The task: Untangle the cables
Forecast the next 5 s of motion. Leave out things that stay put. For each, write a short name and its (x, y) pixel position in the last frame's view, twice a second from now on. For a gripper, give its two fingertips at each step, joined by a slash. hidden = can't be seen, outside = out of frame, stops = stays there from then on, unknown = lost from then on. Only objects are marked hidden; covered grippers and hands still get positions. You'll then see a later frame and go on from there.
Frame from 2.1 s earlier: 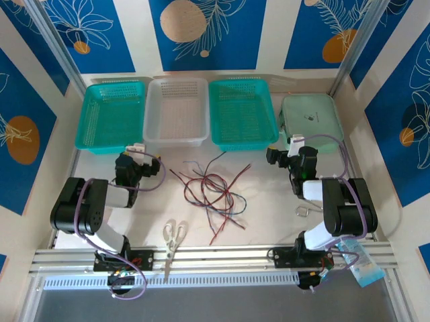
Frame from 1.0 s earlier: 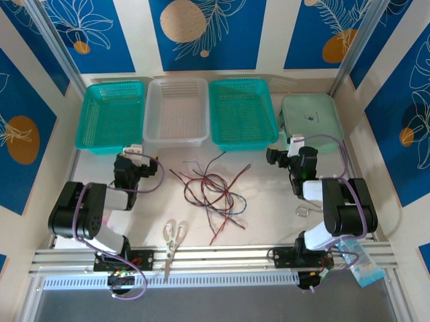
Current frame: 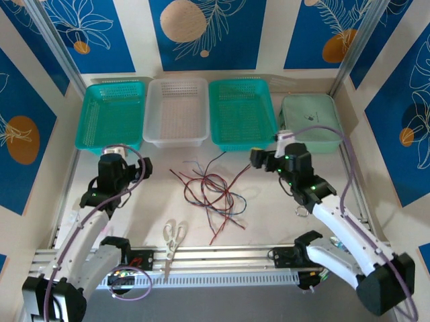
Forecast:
red cable: (206, 191) (206, 191) (206, 191) (205, 191) (205, 191) (204, 182) (207, 161) (211, 155) (212, 169) stops
black cable: (204, 187) (204, 187) (204, 187) (203, 187) (203, 187) (203, 177) (206, 155) (210, 147) (212, 162) stops
robot's left gripper: (122, 167)/(146, 161) (135, 185)/(155, 176) (140, 194)/(157, 184) (144, 194)/(157, 185) (144, 195)/(157, 186) (149, 187)/(160, 177) (149, 156)/(159, 150) (160, 140)/(170, 136) (177, 125)/(183, 124) (189, 124)/(193, 123) (189, 124)/(194, 123)
robot's right gripper: (256, 149)/(279, 147) (198, 179)/(210, 168) (183, 180)/(187, 175) (180, 182)/(184, 178) (182, 183)/(182, 182) (180, 167)/(180, 167) (196, 126)/(196, 126) (200, 108)/(200, 108) (202, 139)/(202, 139) stops

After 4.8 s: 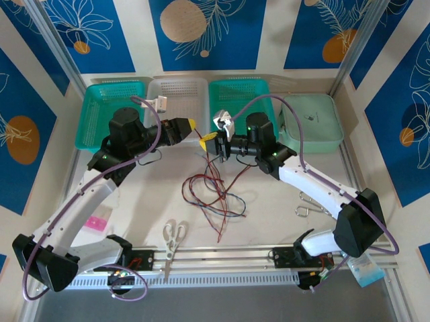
robot's left gripper: (190, 124)/(195, 123) (190, 124)/(194, 124) (191, 125)/(193, 124) (193, 125)/(193, 125) (198, 132)/(198, 132) (195, 137)/(196, 137) (192, 131)/(198, 129) (194, 126)/(200, 125) (194, 124)/(198, 123) (195, 122)/(195, 122) (199, 124)/(199, 124)
robot's right gripper: (201, 141)/(201, 141) (201, 141)/(201, 141) (200, 140)/(200, 140) (200, 141)/(200, 140) (206, 133)/(206, 133) (206, 132)/(206, 132) (207, 133)/(207, 133) (206, 134)/(206, 134) (205, 135)/(205, 135) (204, 137)/(207, 134) (210, 127)/(217, 121)

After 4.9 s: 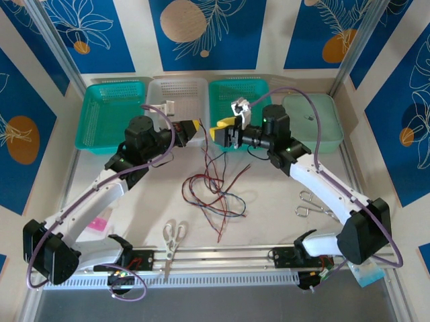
red cable: (212, 168) (212, 168) (212, 168) (211, 168) (207, 169) (205, 169) (206, 168) (207, 168) (228, 155) (262, 133) (296, 111)
black cable: (213, 162) (213, 162) (213, 163) (212, 164) (210, 166) (209, 166) (209, 165) (210, 164) (230, 148) (264, 124) (298, 100)
robot's left gripper: (198, 123)/(198, 123) (200, 125)/(200, 125) (200, 127)/(200, 127) (200, 127)/(200, 127) (194, 129)/(194, 129) (194, 126)/(194, 126) (195, 127)/(195, 127) (194, 129)/(194, 129) (181, 94)/(181, 94) (165, 69)/(165, 69) (166, 68)/(174, 69)
robot's right gripper: (210, 131)/(218, 124) (202, 124)/(205, 121) (202, 123)/(202, 123) (211, 117)/(212, 117) (249, 105)/(249, 105) (225, 108)/(234, 105) (198, 120)/(207, 118) (201, 121)/(201, 121) (250, 82)/(250, 82) (290, 47)/(290, 47) (305, 40)/(305, 40)

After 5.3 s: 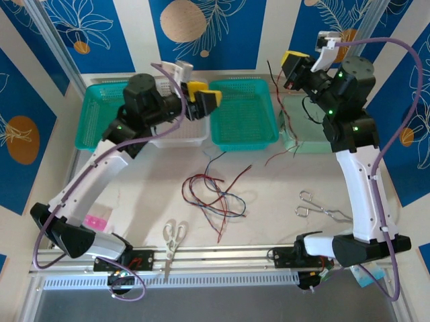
red cable: (286, 119) (269, 125) (265, 123) (253, 109) (242, 94) (263, 84) (296, 107) (323, 107) (275, 88) (256, 67) (250, 45)
black cable: (285, 111) (269, 117) (266, 119) (247, 107) (228, 95) (215, 82) (157, 107) (115, 114) (131, 106) (114, 116) (139, 134)
robot's left gripper: (208, 87)/(220, 94) (241, 86)/(254, 99) (255, 78)/(258, 81) (238, 75)/(238, 75) (186, 65)/(186, 65) (130, 62)/(130, 62) (85, 71)/(85, 71) (85, 60)/(86, 59) (77, 48)/(78, 48) (92, 57)/(92, 57) (100, 74)/(101, 74)
robot's right gripper: (286, 54)/(287, 54) (268, 61)/(268, 61) (260, 64)/(260, 64) (279, 59)/(279, 59) (312, 49)/(312, 49) (351, 40)/(351, 40) (380, 47)/(381, 47) (378, 44)/(378, 44) (319, 13)/(319, 13) outside outside

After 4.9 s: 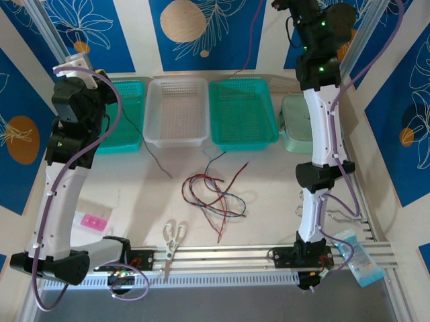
red cable: (253, 32) (239, 96) (234, 116) (234, 119) (238, 121) (249, 124) (253, 125) (249, 126) (245, 127) stops
black cable: (139, 133) (139, 137) (140, 138) (140, 138) (140, 138) (140, 138) (140, 135) (141, 131) (142, 127) (130, 94) (109, 69)
robot's left gripper: (99, 73)/(99, 73) (103, 77)/(104, 77) (106, 78)/(106, 78) (106, 78)/(106, 78) (107, 78)/(107, 78) (108, 78)/(108, 78) (109, 78)/(110, 78) (111, 80)/(111, 80) (110, 71)/(111, 71) (95, 16)/(96, 16) outside
robot's right gripper: outside (255, 61)/(256, 61) (244, 108)/(244, 108) (252, 125)/(252, 125) (267, 115)/(267, 115) (287, 115)/(287, 115) (268, 105)/(268, 105) (241, 123)/(241, 123) (235, 113)/(250, 117) (246, 91)/(264, 97) (249, 94)/(266, 99)

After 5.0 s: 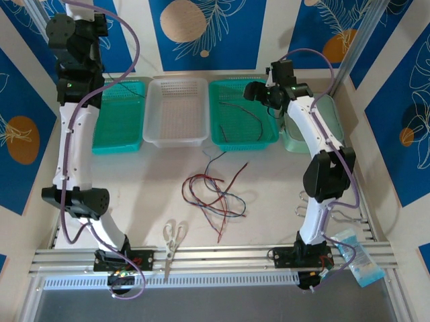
black cable: (109, 69) (109, 111) (114, 129) (109, 126) (109, 131) stops
red cable: (210, 201) (210, 201) (210, 201) (210, 201) (210, 201) (210, 201) (210, 201) (210, 200) (212, 193) (220, 170) (218, 167)
robot's left gripper: outside (110, 67)/(110, 67) (119, 120)/(119, 120) (113, 122)/(129, 114) (118, 96)/(143, 91) (159, 149)/(181, 148) (171, 162)/(191, 161) (171, 163)/(191, 162) (172, 163)/(192, 162) (178, 150)/(197, 152) (211, 157)/(223, 163)
robot's right gripper: (249, 94)/(266, 99) (249, 95)/(266, 100) (263, 97)/(281, 103) (262, 107)/(281, 112) (257, 158)/(274, 162) (234, 198)/(244, 198) (228, 201)/(234, 201) (224, 201)/(227, 201) (228, 182)/(228, 182) (238, 151)/(238, 151) (234, 148)/(234, 148)

